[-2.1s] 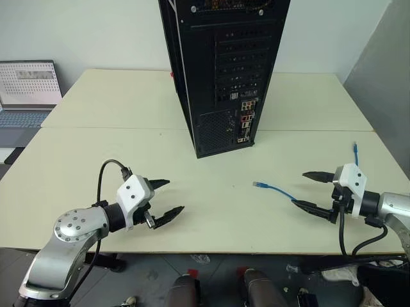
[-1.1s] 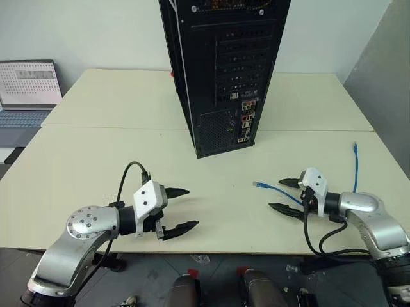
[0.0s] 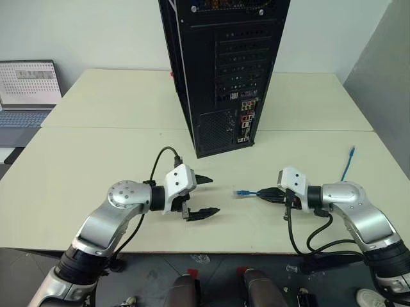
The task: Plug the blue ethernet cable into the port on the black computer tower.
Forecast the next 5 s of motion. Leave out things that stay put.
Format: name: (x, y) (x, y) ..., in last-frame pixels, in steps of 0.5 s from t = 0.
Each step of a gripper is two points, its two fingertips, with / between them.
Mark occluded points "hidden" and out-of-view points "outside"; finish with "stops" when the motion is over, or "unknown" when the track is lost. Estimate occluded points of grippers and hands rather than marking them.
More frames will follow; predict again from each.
blue ethernet cable: (304, 190) (293, 190) (291, 191) (290, 192) (289, 191) (288, 190) (287, 190) (291, 186) (299, 173) (299, 168) (298, 169)
left gripper: (213, 181)/(220, 209) (220, 187)/(224, 204) (224, 190)/(225, 200) (226, 190)/(226, 197) (230, 184)/(228, 192) (230, 180)/(227, 187) (229, 176)/(227, 186) (218, 165)/(225, 180) (198, 146)/(223, 163) (196, 135)/(225, 150) (196, 135)/(225, 150)
right gripper: (257, 192)/(256, 194) (245, 192)/(245, 196) (245, 189)/(244, 199) (249, 183)/(247, 203) (240, 181)/(236, 198) (233, 181)/(230, 191) (231, 181)/(230, 185) (240, 167)/(238, 170) (257, 133)/(253, 137) (257, 122)/(253, 124) (252, 124)/(249, 126)

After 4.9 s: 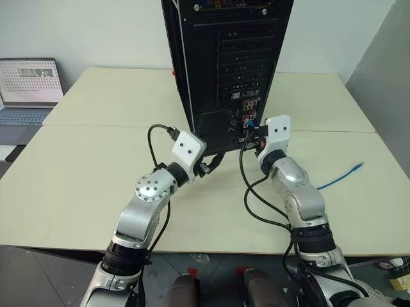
left gripper: (196, 135)/(225, 150) (195, 135)/(224, 150) (193, 136)/(222, 151) (191, 136)/(220, 151) stops
right gripper: (252, 124)/(249, 126) (252, 124)/(248, 126) (251, 123)/(247, 125) (250, 123)/(246, 125) (249, 122)/(245, 124) (246, 119)/(242, 121) (245, 120)/(242, 121) (245, 122)/(242, 123) (245, 121)/(242, 123) (250, 122)/(246, 124) (249, 122)/(245, 124)

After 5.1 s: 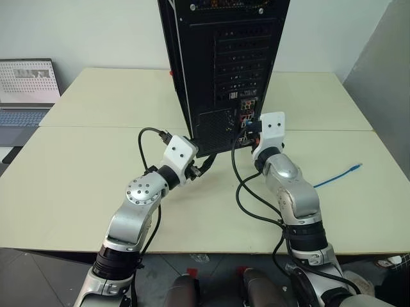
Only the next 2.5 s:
right gripper: (249, 122)/(245, 124) (248, 121)/(244, 123) (246, 120)/(242, 122) (244, 118)/(240, 120) (242, 118)/(238, 120) (256, 121)/(240, 127)

